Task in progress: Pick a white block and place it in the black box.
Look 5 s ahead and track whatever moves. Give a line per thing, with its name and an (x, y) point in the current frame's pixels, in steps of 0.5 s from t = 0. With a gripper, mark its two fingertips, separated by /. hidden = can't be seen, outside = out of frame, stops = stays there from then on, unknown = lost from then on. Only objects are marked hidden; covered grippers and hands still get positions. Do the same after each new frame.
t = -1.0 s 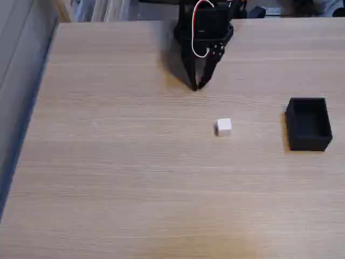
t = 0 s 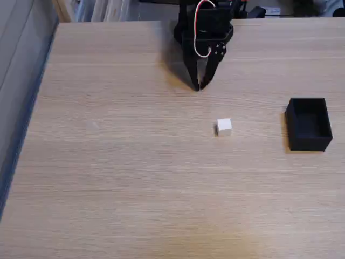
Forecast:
gripper: (200, 88)/(200, 88) (199, 88)/(199, 88) (199, 88)/(199, 88) (200, 87)/(200, 87) (205, 78)/(216, 78) (216, 92)/(239, 91) (208, 111)/(232, 110) (212, 118)/(236, 117) (213, 127)/(237, 126) (215, 131)/(236, 130) (215, 131)/(226, 130)

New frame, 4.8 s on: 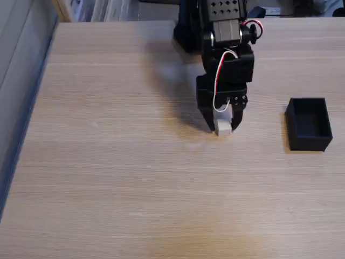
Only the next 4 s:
white block: (224, 127) (219, 126) (260, 102) (300, 92) (319, 97) (313, 111) (307, 118) stops
gripper: (215, 132)/(232, 132) (214, 129)/(223, 129) (253, 103)/(262, 101) (293, 97)/(302, 93) (322, 106)/(331, 101) (313, 107)/(328, 100) (249, 97)/(249, 97) (206, 92)/(206, 92) (203, 90)/(203, 90)

